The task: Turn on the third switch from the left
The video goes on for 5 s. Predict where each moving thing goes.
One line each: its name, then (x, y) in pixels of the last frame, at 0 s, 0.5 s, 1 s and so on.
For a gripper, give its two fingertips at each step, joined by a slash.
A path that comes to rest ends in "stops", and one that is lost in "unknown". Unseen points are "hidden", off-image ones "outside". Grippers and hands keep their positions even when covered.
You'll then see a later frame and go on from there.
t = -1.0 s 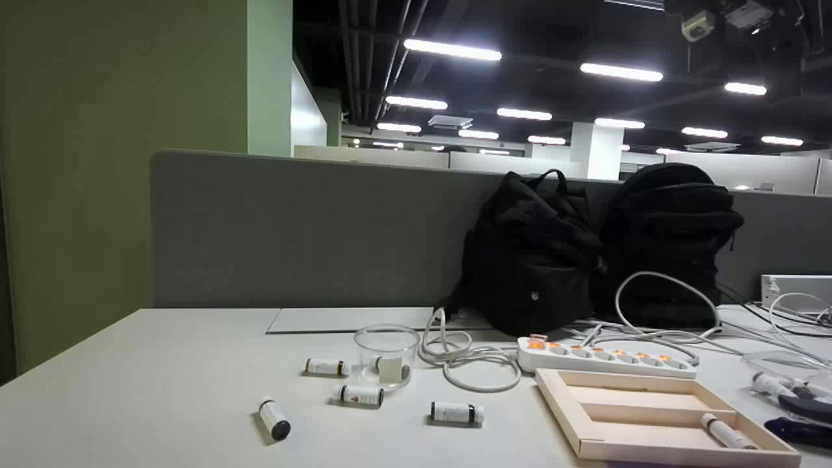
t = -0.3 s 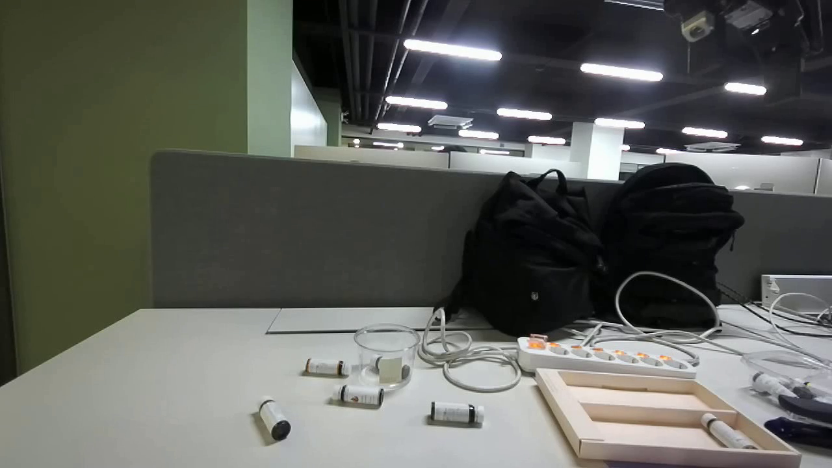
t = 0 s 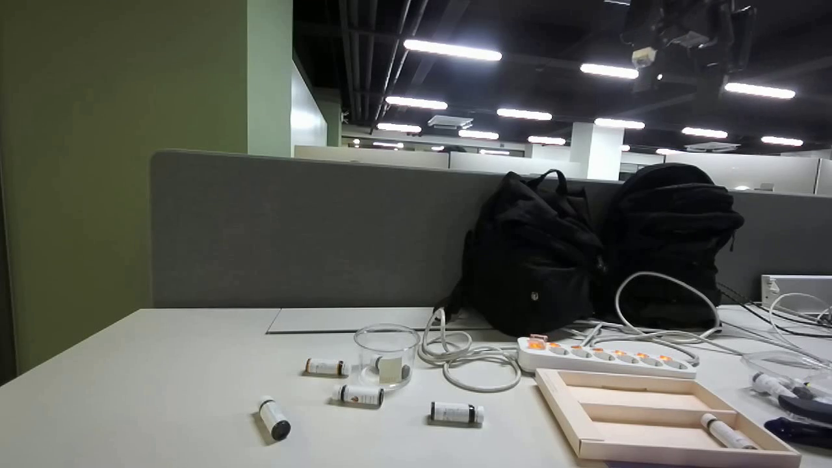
black robot gripper: (641, 90)/(706, 105) (584, 147)/(635, 152) (595, 208)/(647, 212) (597, 198)/(638, 200) (582, 218)/(601, 222) (581, 263)/(594, 266) (579, 308)/(588, 310) (578, 332)/(585, 333) (577, 341)/(584, 342) (577, 347)/(583, 348) (570, 332)/(579, 334)

